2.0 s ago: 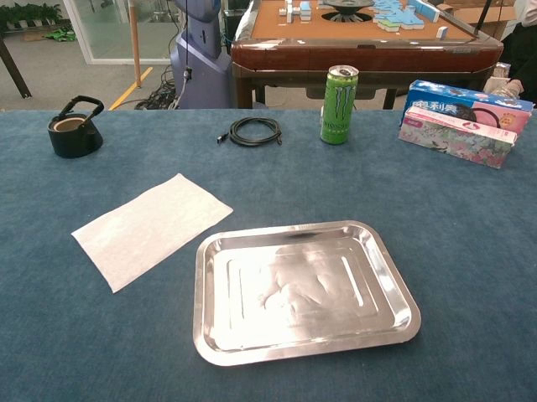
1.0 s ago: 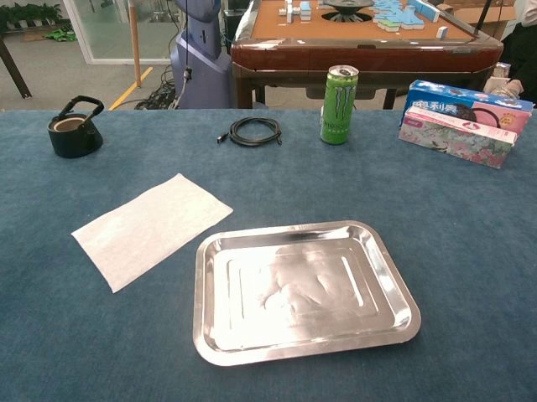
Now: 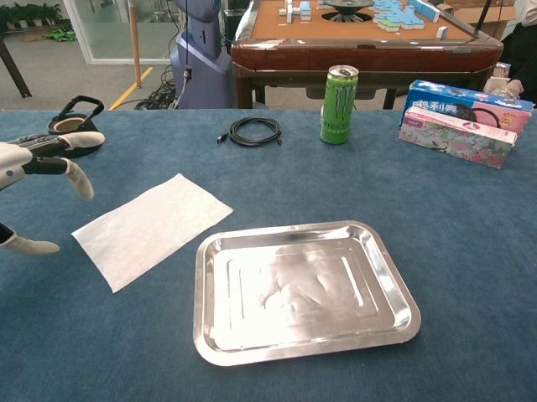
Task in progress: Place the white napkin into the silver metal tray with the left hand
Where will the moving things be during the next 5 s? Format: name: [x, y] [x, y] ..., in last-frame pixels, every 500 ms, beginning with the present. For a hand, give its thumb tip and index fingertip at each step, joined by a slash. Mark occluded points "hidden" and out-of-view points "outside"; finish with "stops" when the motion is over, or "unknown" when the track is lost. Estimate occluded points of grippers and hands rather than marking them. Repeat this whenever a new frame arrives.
white napkin: [148, 228] [148, 228] [148, 228] [148, 228] [148, 228] [148, 228] [150, 225] [154, 219] [157, 213] [176, 219] [211, 241]
left robot hand: [57, 249]/[89, 197] [72, 262]/[100, 217] [69, 266]/[94, 224] [77, 270]/[95, 233] [86, 271]/[100, 238] [98, 269]/[108, 238] [104, 262]/[108, 238] [105, 249]/[107, 240] [105, 238]/[107, 235] [112, 231]/[114, 229] [126, 236]/[130, 233]

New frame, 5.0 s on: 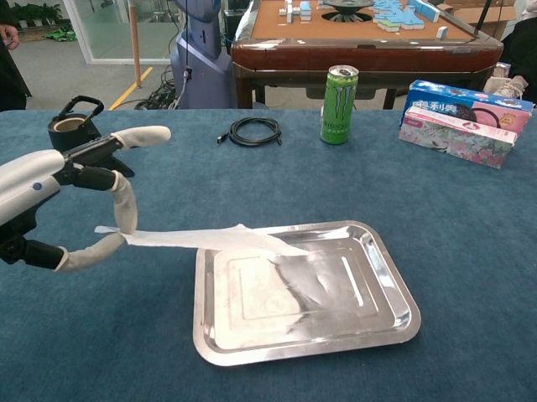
white napkin: [210, 240] [226, 267] [236, 273] [246, 277] [260, 282] [271, 285] [276, 295] [285, 293] [294, 292] [303, 291] [312, 288]
left robot hand: [125, 235]/[128, 232] [144, 245]/[146, 241] [158, 250]/[160, 246] [170, 260]/[173, 256] [184, 272]/[189, 269] [190, 281]/[207, 263] [190, 310]/[234, 231] [197, 306]/[239, 228] [206, 304]/[248, 227] [216, 303]/[257, 225] [226, 298]/[265, 221]

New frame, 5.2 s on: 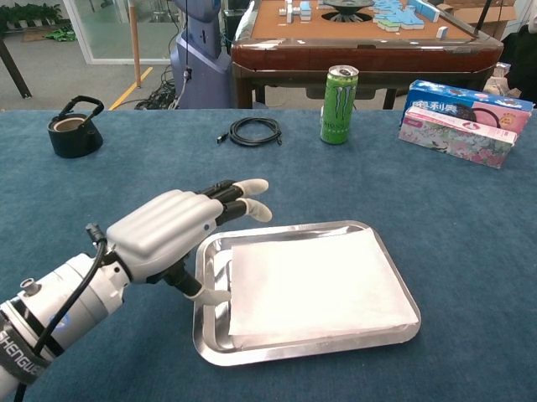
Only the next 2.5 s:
left robot hand: [230, 296]/[269, 219] [220, 288]/[273, 184] [151, 254]/[197, 147] [103, 230]/[143, 121] outside outside

